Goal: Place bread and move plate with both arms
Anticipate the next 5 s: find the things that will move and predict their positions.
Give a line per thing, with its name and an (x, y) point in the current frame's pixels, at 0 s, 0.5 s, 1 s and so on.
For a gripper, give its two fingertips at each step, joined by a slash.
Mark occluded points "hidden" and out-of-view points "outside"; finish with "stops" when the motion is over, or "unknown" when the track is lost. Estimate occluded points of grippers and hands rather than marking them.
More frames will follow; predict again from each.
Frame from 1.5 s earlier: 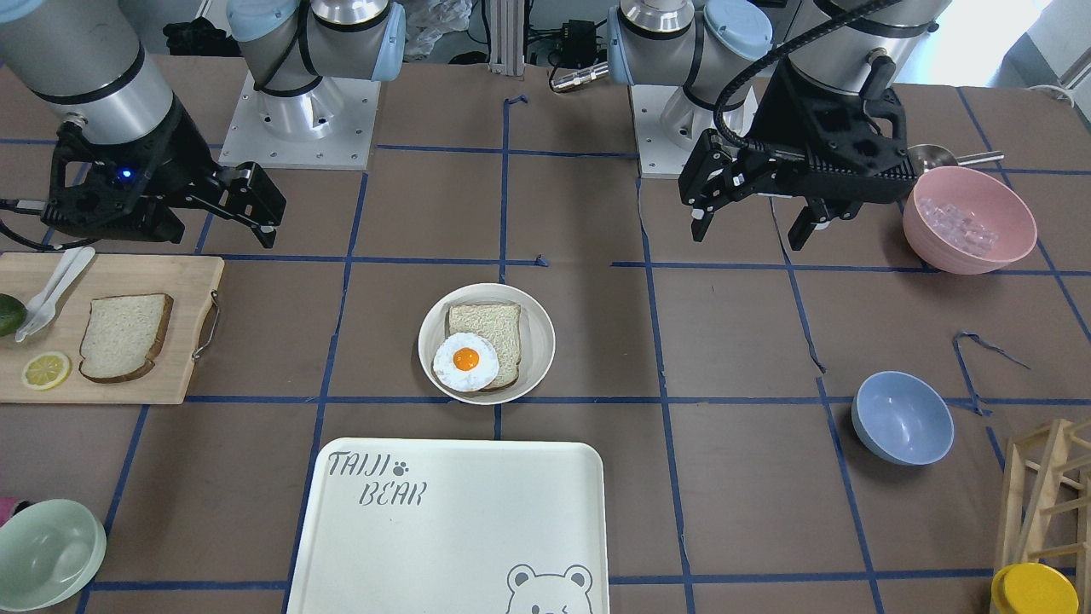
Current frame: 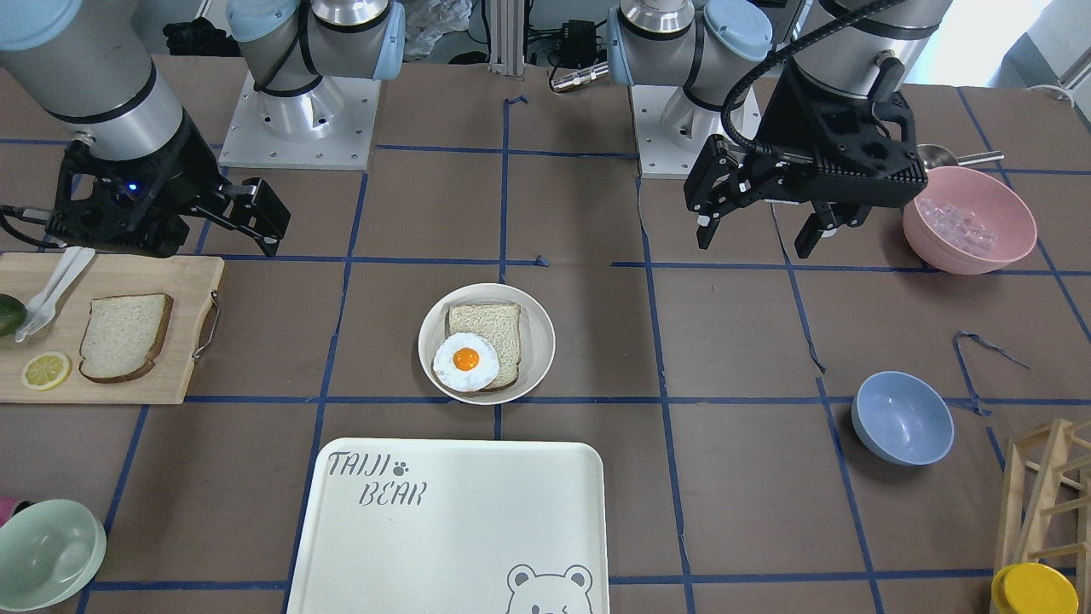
robot's right gripper: (278, 247)/(195, 236) (292, 231)/(209, 223) (295, 233)/(213, 225) (288, 227)/(205, 218) (274, 236)/(193, 221) (212, 283)/(145, 256) (179, 337)/(125, 306) (166, 363)/(121, 338) (161, 379)/(119, 356) (158, 377)/(120, 357) (143, 366)/(141, 365)

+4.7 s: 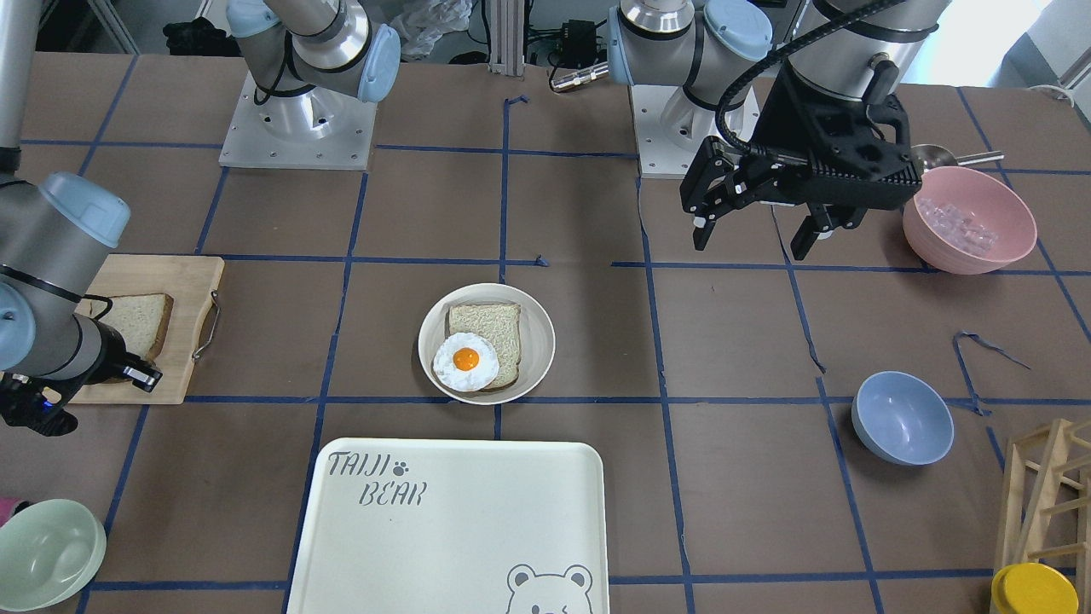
dark-crusted bread slice: (124, 336) (124, 332) (125, 328) (134, 318) (148, 299) (264, 298) (396, 298) (434, 308) (464, 319) (466, 324) (478, 341)
robot's right gripper: (151, 373)/(129, 361) (144, 365)/(142, 364) (138, 351)/(136, 350) (134, 326)/(132, 325) (145, 309)/(143, 307) (254, 317)/(252, 315) (400, 311)/(398, 309) (469, 313)/(467, 312) (477, 331)/(475, 330) (478, 337)/(476, 336) (494, 361)/(473, 345)

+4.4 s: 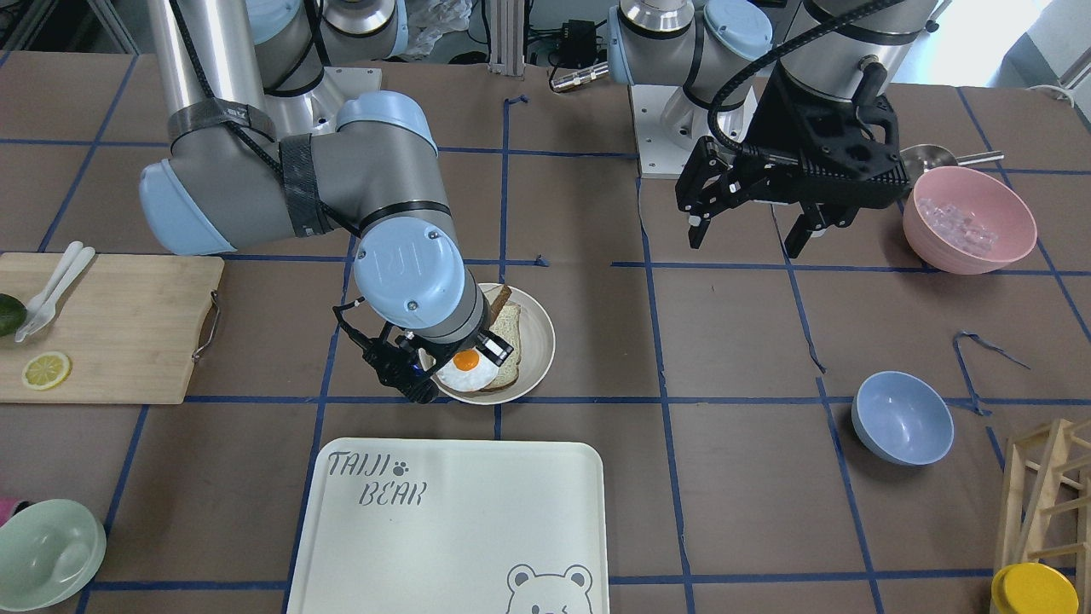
dark-crusted bread slice: (464, 321) (476, 338) (484, 350) stops
robot's left gripper: (784, 250)/(697, 242) (784, 249)/(696, 241) (784, 248)/(697, 240) (781, 248)/(694, 240) (720, 262)/(639, 259) (628, 308)/(559, 307) (610, 336)/(549, 341) (602, 337)/(544, 343) (587, 339)/(534, 343) (572, 340)/(538, 343) (553, 338)/(549, 339)
robot's right gripper: (478, 335)/(476, 333) (489, 356)/(476, 347) (491, 378)/(436, 345) (368, 364)/(299, 344) (319, 292)/(242, 278) (311, 259)/(233, 246) (307, 243)/(228, 230) (300, 240)/(219, 226) stops

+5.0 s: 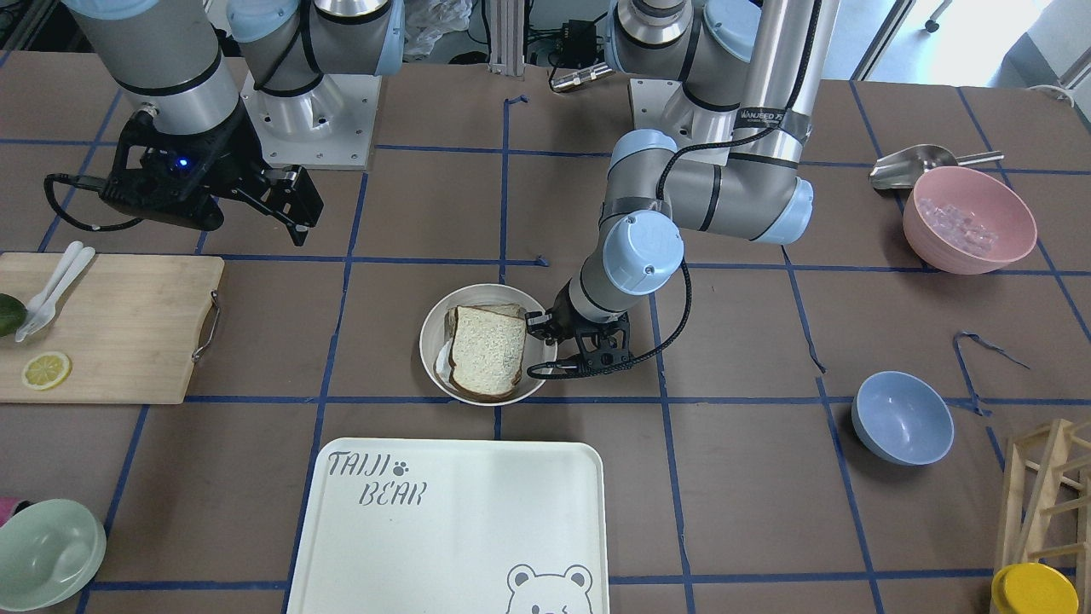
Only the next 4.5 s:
dark-crusted bread slice: (488, 351) (483, 370) (479, 388) (473, 430) (465, 493) (457, 554) stops
round white plate: (488, 343) (481, 360) (475, 377) (467, 418) (457, 481) (447, 542) stops
pale bread slice: (484, 343) (479, 360) (473, 377) (465, 418) (455, 480) (445, 541) stops
fried egg: (469, 363) (463, 385) (458, 406) (449, 450) (438, 516) (428, 580) stops
robot's left gripper: (554, 339)/(548, 339) (546, 342)/(543, 343) (545, 360)/(542, 360) (540, 418)/(537, 418) (530, 496)/(527, 496) (527, 522)/(524, 523) (563, 508)/(526, 515) (702, 388)/(623, 378) (735, 240)/(656, 226) (734, 214)/(657, 201)

